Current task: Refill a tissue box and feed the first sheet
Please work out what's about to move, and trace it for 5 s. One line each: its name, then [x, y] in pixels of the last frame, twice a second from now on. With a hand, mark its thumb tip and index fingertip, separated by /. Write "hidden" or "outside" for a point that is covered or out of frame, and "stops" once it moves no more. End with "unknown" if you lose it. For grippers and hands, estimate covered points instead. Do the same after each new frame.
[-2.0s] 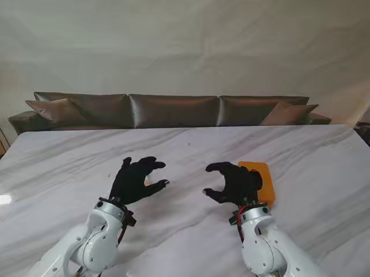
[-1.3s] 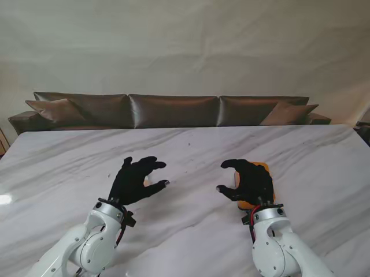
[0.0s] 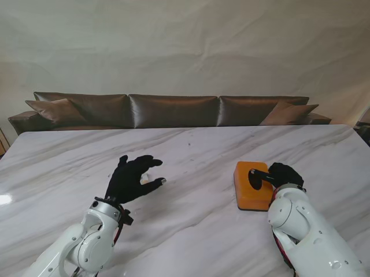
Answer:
orange tissue box cover: [254, 185] [239, 187] [227, 190] [227, 191] [226, 192] [220, 191] [207, 190] [196, 190] stops
black tissue box base: [253, 190] [239, 192] [227, 195] [227, 196] [226, 197] [220, 196] [207, 195] [196, 195] stops
left black-gloved robot hand: [165, 180]/[162, 162] [164, 180]/[160, 162] [162, 180]/[158, 162] [162, 180]/[158, 162] [162, 179]/[158, 161] [160, 179]/[156, 161] [157, 178]/[153, 160] stops
right black-gloved robot hand: [251, 171]/[269, 171] [234, 172]/[249, 168] [219, 174]/[228, 167] [222, 180]/[229, 169] [224, 184]/[227, 170] [214, 183]/[210, 169] [198, 183]/[192, 169] [186, 182]/[179, 169] [183, 180]/[178, 163] [184, 188]/[182, 168] [186, 201]/[187, 183]

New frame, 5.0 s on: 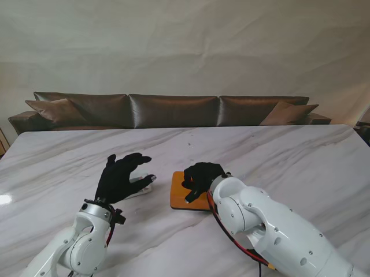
orange tissue box cover: [194, 190] [194, 190] [194, 190] [195, 193] [198, 184] [198, 170] [196, 165] [193, 167] [186, 171] [180, 171] [176, 172]
black tissue box base: [194, 196] [194, 196] [194, 196] [195, 199] [197, 189] [196, 176] [192, 171] [186, 171] [177, 173] [169, 173] [165, 173]
left black-gloved robot hand: [156, 177]/[151, 159] [156, 178]/[151, 159] [156, 178]/[151, 160] [154, 177]/[150, 159] [154, 176]/[150, 158] [163, 175]/[155, 152] [173, 178]/[163, 150] [182, 183]/[171, 152] [180, 188]/[170, 161] [173, 186]/[166, 165] [169, 187]/[164, 168]
right black-gloved robot hand: [186, 201]/[187, 183] [185, 204]/[185, 184] [184, 208]/[184, 185] [193, 212]/[184, 188] [195, 203]/[187, 176] [195, 188]/[192, 160] [192, 183]/[194, 154] [187, 184]/[195, 157] [180, 189]/[191, 164] [173, 192]/[186, 167] [171, 195]/[184, 169]

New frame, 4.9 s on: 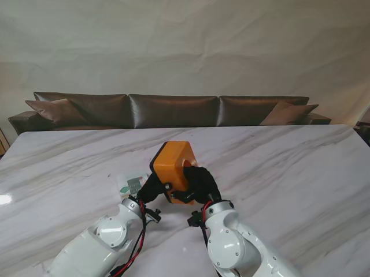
orange tissue box cover: [176, 172] [175, 173] [173, 173] [172, 170] [174, 167] [176, 166] [176, 166] [179, 166] [186, 168] [210, 164] [220, 161]
black tissue box base: [165, 173] [164, 173] [162, 172] [160, 169] [161, 167] [163, 167] [163, 167] [165, 168] [169, 170] [171, 179] [179, 195]
left black-gloved robot hand: [169, 186]/[164, 168] [168, 188]/[163, 169] [166, 188]/[161, 168] [166, 185]/[160, 165] [170, 182]/[162, 163] [173, 181]/[163, 162] [175, 180]/[164, 162] [177, 180]/[165, 160] [182, 184]/[169, 158] [185, 196]/[174, 164] [190, 216]/[184, 177]
right black-gloved robot hand: [171, 194]/[184, 169] [168, 196]/[184, 171] [164, 196]/[182, 171] [162, 192]/[182, 167] [163, 189]/[184, 163] [165, 188]/[187, 161] [166, 188]/[188, 160] [169, 188]/[190, 158] [175, 192]/[196, 159] [199, 186]/[216, 160] [209, 183]/[226, 159]

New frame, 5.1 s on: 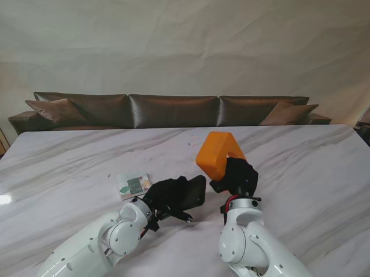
orange tissue box cover: [221, 161] [221, 163] [222, 163] [222, 163] [222, 163] [221, 162] [221, 162] [215, 160] [208, 160] [202, 165] [203, 168]
black tissue box base: [180, 198] [183, 206] [187, 212] [190, 215] [193, 217] [193, 220] [193, 224] stops
left black-gloved robot hand: [191, 220]/[186, 180] [193, 229]/[189, 189] [194, 237]/[193, 194] [195, 240]/[197, 197] [196, 242]/[202, 199] [198, 243]/[203, 203] [197, 245]/[204, 205] [197, 227]/[202, 184] [201, 205]/[194, 166] [205, 200]/[195, 163] [207, 200]/[198, 165]
right black-gloved robot hand: [210, 183]/[227, 159] [210, 185]/[227, 160] [211, 184]/[228, 160] [211, 184]/[229, 160] [211, 184]/[228, 160] [211, 183]/[227, 159] [210, 183]/[227, 159] [203, 180]/[223, 156] [193, 179]/[217, 157] [187, 182]/[212, 163] [186, 180]/[213, 167]

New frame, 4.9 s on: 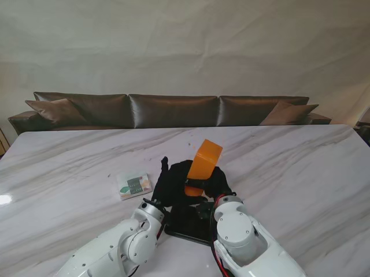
orange tissue box cover: [203, 168] [206, 169] [202, 170] [200, 170] [202, 171] [205, 170] [205, 168] [206, 168] [193, 158] [196, 162] [199, 166]
left black-gloved robot hand: [207, 200]/[198, 164] [207, 200]/[198, 168] [201, 200]/[191, 173] [198, 199]/[189, 173] [200, 199]/[189, 173] [201, 198]/[191, 171] [199, 196]/[188, 167] [194, 196]/[186, 166] [189, 179]/[173, 156] [189, 180]/[181, 156] [188, 182]/[187, 158]
right black-gloved robot hand: [186, 181]/[213, 167] [186, 177]/[214, 169] [182, 177]/[208, 172] [183, 181]/[206, 175] [187, 185]/[207, 175] [192, 187]/[210, 175] [193, 191]/[207, 176] [194, 192]/[205, 178] [197, 197]/[196, 179] [209, 198]/[210, 179] [217, 198]/[220, 180]

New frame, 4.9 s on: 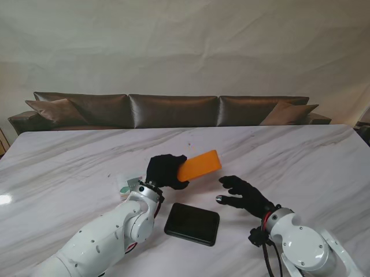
orange tissue box cover: [198, 166] [199, 167] [200, 169] [202, 172] [203, 177] [203, 181] stops
left black-gloved robot hand: [188, 182]/[186, 158] [188, 182]/[189, 158] [190, 183]/[192, 160] [192, 186]/[194, 163] [194, 191]/[195, 170] [194, 190]/[193, 171] [184, 179]/[180, 156] [156, 185]/[149, 153] [145, 194]/[135, 159] [142, 200]/[132, 166] [141, 196]/[134, 171]
right black-gloved robot hand: [216, 199]/[219, 180] [220, 197]/[223, 179] [221, 195]/[225, 177] [222, 194]/[226, 176] [222, 195]/[225, 177] stops

